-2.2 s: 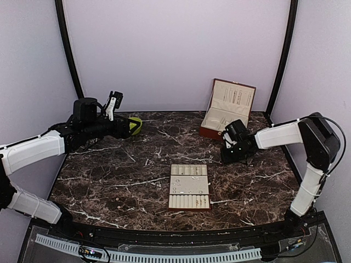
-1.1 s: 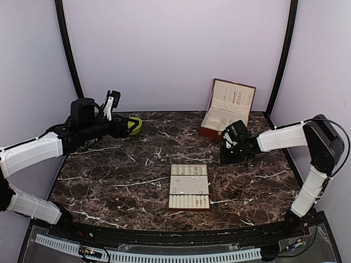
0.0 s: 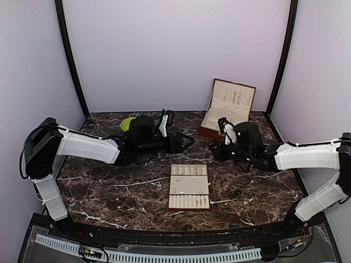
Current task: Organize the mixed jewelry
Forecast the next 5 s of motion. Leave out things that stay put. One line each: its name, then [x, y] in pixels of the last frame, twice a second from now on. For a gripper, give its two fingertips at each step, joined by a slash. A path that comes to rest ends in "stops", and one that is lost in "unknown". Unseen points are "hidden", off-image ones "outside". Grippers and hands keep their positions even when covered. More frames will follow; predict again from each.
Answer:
gold ring: [209, 147] [201, 147] [198, 147] [197, 147] [196, 147] [195, 147] [194, 146] [194, 146] [194, 146] [196, 155] [198, 182]
robot's left gripper: [183, 140]/[193, 140] [190, 148]/[196, 147] [195, 149]/[198, 148] [197, 150]/[197, 149] [192, 149]/[192, 149] [192, 146]/[192, 146] [193, 147]/[193, 147] [192, 147]/[192, 147] [192, 147]/[192, 147] [177, 140]/[182, 146] [142, 132]/[153, 135]
robot's right gripper: [209, 147]/[209, 147] [201, 148]/[201, 148] [199, 147]/[199, 147] [199, 147]/[199, 147] [204, 140]/[212, 138] [200, 144]/[203, 142] [196, 144]/[198, 142] [195, 145]/[196, 144] [195, 144]/[195, 144] [199, 148]/[200, 148] [201, 182]/[201, 182]

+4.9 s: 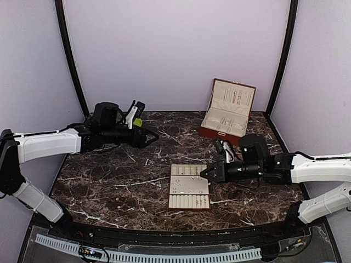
gold ring: [200, 176] [193, 199] [195, 201] hidden hidden hidden hidden hidden hidden hidden hidden
robot's left gripper: [148, 133]/[158, 137] [138, 129]/[149, 133] stops
robot's right gripper: [201, 175]/[201, 175] [194, 195]/[194, 196] [195, 196]/[196, 196] [195, 198]/[195, 198] [194, 199]/[194, 199] [193, 201]/[193, 201] [190, 198]/[196, 198] [193, 198]/[194, 198] [193, 202]/[194, 202] [193, 202]/[193, 202] [194, 196]/[195, 197]

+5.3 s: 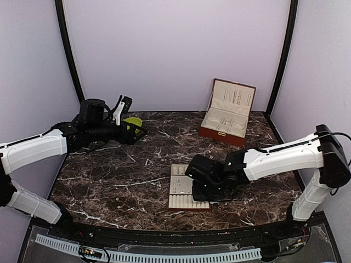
robot's left gripper: [135, 128]/[146, 132] [131, 127]/[143, 130] [117, 121]/[129, 122] [107, 117]/[121, 118] [105, 117]/[119, 119] [106, 117]/[120, 120] [106, 117]/[120, 120] [108, 118]/[121, 121] [111, 120]/[124, 122] stops
robot's right gripper: [198, 196]/[200, 196] [216, 169]/[222, 169] [225, 154]/[232, 154] [212, 155]/[218, 153] [207, 159]/[212, 157] [207, 162]/[211, 160] [209, 161]/[211, 160] [210, 160]/[210, 160] [223, 159]/[226, 158] [238, 176]/[243, 177] [235, 182]/[242, 184]

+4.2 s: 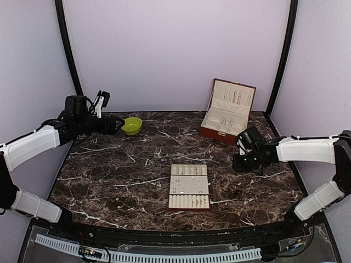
robot's left gripper: [111, 120]/[124, 122] [112, 120]/[124, 123] [112, 120]/[125, 123] [112, 120]/[125, 123] [112, 120]/[125, 123] [112, 120]/[125, 123] [112, 120]/[125, 123] [112, 120]/[124, 123] [112, 121]/[125, 123] [112, 121]/[125, 123] [119, 123]/[130, 126]
robot's right gripper: [233, 166]/[237, 166] [237, 179]/[243, 180] [234, 183]/[241, 185] [233, 186]/[240, 188] [235, 181]/[242, 184] [233, 178]/[239, 180] [238, 179]/[243, 180] [237, 181]/[241, 182] [237, 183]/[240, 183] [237, 183]/[239, 184] [234, 181]/[235, 182]

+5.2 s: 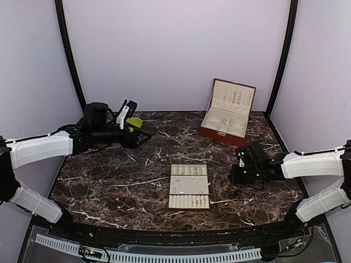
small stud earring: hidden hidden [204, 173] [197, 174] [196, 175] [195, 172] [192, 165] [189, 159] [187, 155] stops
robot's left gripper: [140, 130]/[150, 137] [179, 157]/[185, 165] [191, 168]/[196, 176] [193, 174]/[195, 177] [195, 176]/[195, 177] [191, 168]/[191, 168] [187, 155]/[187, 155] stops
robot's right gripper: [229, 177]/[230, 177] [217, 171]/[218, 171] [205, 173]/[205, 173] [198, 175]/[198, 174] [197, 175]/[198, 175] [197, 162]/[203, 161] [194, 151]/[196, 151] [192, 150]/[193, 150] [187, 155]/[188, 155] stops

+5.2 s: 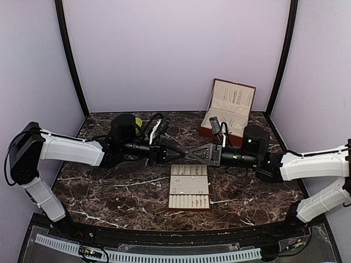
small stud earring: [186, 153] [185, 154] [185, 154] [185, 154] [185, 154] [188, 154] [197, 169] [205, 183] [207, 188] [207, 190] [206, 191]
robot's left gripper: [185, 155]/[185, 155] [184, 155]/[184, 155] [184, 155]/[184, 155] [184, 155]/[184, 155] [184, 155]/[184, 155] [184, 154]/[184, 157] [176, 143]/[178, 153] [155, 134]/[162, 143] [150, 133]/[159, 143] stops
robot's right gripper: [188, 153]/[188, 153] [187, 155]/[188, 155] [187, 155]/[188, 155] [187, 154]/[187, 155] [186, 154]/[187, 155] [188, 154]/[188, 154] [197, 167]/[198, 167] [208, 185]/[208, 185] [208, 189]/[209, 189] stops

